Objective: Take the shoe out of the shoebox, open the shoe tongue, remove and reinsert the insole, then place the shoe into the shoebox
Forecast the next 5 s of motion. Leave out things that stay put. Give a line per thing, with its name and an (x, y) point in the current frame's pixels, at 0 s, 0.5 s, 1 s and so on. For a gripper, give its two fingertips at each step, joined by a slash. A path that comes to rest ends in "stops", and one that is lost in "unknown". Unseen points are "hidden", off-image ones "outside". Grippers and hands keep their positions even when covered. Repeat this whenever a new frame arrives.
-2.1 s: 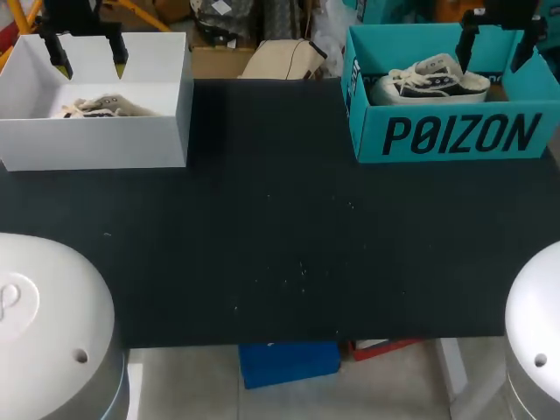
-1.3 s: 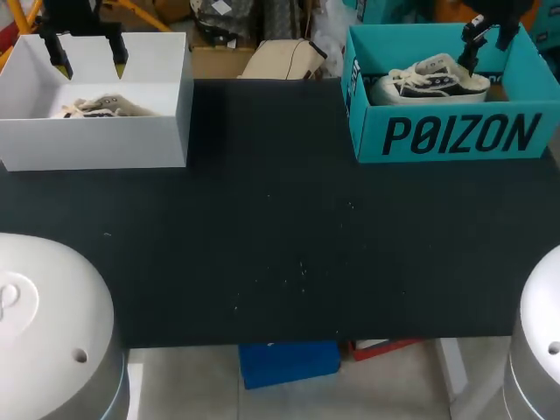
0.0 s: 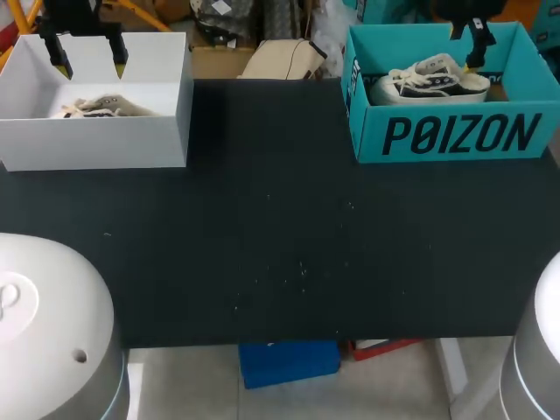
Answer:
black and white canvas sneaker: (430, 85) (430, 85) (430, 85) (430, 85) (430, 85) (430, 85) (432, 82) (444, 64) (451, 39) (446, 31) (374, 75)
robot's right gripper: (465, 73)/(455, 42) (447, 72)/(442, 43) (443, 77)/(441, 62) (443, 81)/(441, 70) (440, 91)/(439, 81) (439, 99)/(438, 91) (438, 94)/(438, 94) (451, 72)/(451, 71) (465, 41)/(465, 40) (456, 37)/(456, 37) (384, 87)/(384, 86)

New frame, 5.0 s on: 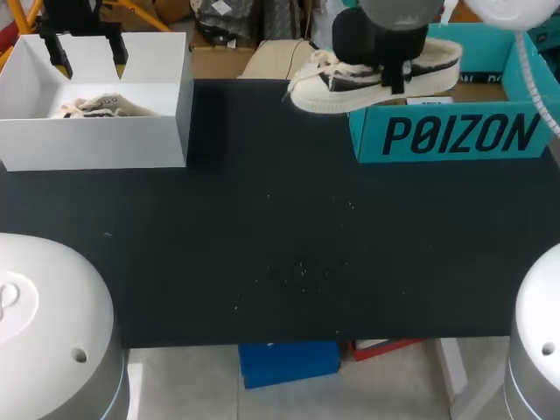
black and white canvas sneaker: (374, 75) (320, 156) (299, 198) (274, 230) (270, 236) stops
robot's right gripper: (384, 87)/(384, 86) (329, 169)/(329, 168) (303, 214)/(303, 213) (276, 247)/(276, 246) (269, 247)/(273, 217) (275, 230)/(274, 185) (334, 212)/(328, 169) (360, 214)/(353, 170) (362, 215)/(355, 171) (375, 213)/(370, 171) (378, 223)/(377, 184)

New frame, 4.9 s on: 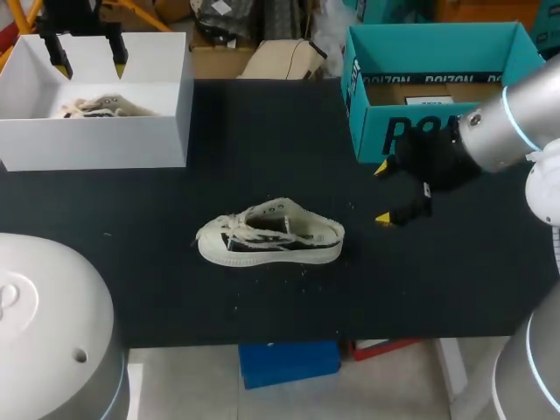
robot's right gripper: (377, 220)/(376, 180) (378, 234)/(378, 196) (379, 239)/(380, 202) (379, 240)/(380, 203) (379, 240)/(379, 203) (370, 242)/(370, 205) (350, 249)/(351, 213) (331, 256)/(331, 220) (317, 261)/(317, 225) stops

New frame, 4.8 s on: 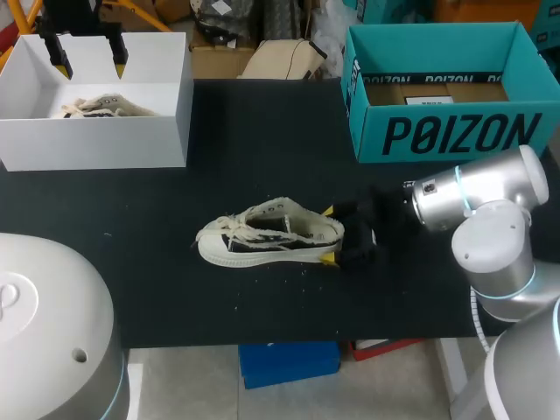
robot's left gripper: (71, 75)/(117, 75) (71, 75)/(117, 75) (73, 76)/(120, 75) (131, 89)/(179, 90) (142, 95)/(191, 97) (173, 99)/(220, 101) (214, 133)/(262, 137) (238, 172)/(285, 179) (252, 192)/(297, 203) (257, 207)/(298, 222) (261, 216)/(286, 227)

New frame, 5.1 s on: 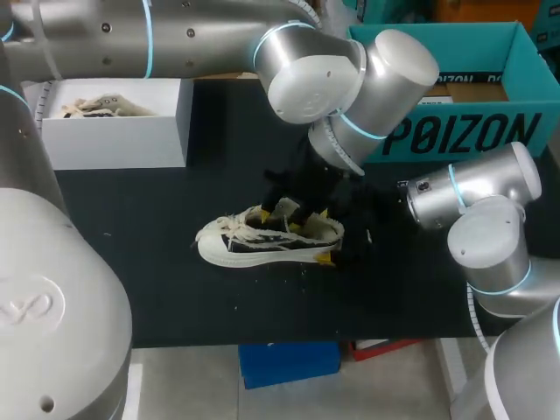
robot's left gripper: (263, 218)/(283, 227) (271, 221)/(272, 221) (264, 206)/(265, 207) (246, 200)/(247, 200) (223, 209)/(230, 211) (191, 201)/(230, 210) (170, 212)/(214, 221) (164, 223)/(208, 231) (158, 221)/(202, 229) (182, 177)/(219, 191) (242, 156)/(246, 158)

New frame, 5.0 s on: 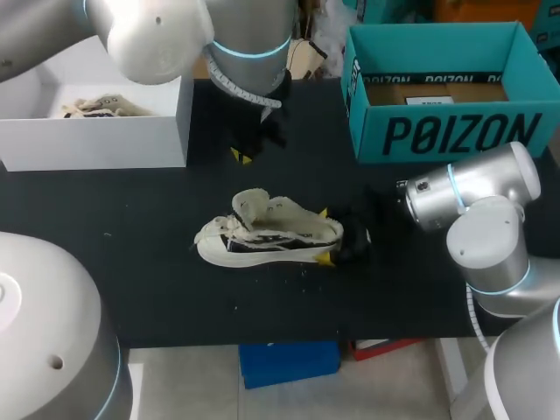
robot's left gripper: (242, 156)/(246, 158) (251, 156)/(251, 156) (264, 166)/(264, 166) (272, 196)/(272, 196) (277, 195)/(277, 195) (276, 205)/(276, 205) (277, 218)/(277, 218) (282, 235)/(282, 235) (282, 240)/(282, 240) (280, 237)/(280, 237) (282, 249)/(282, 249)

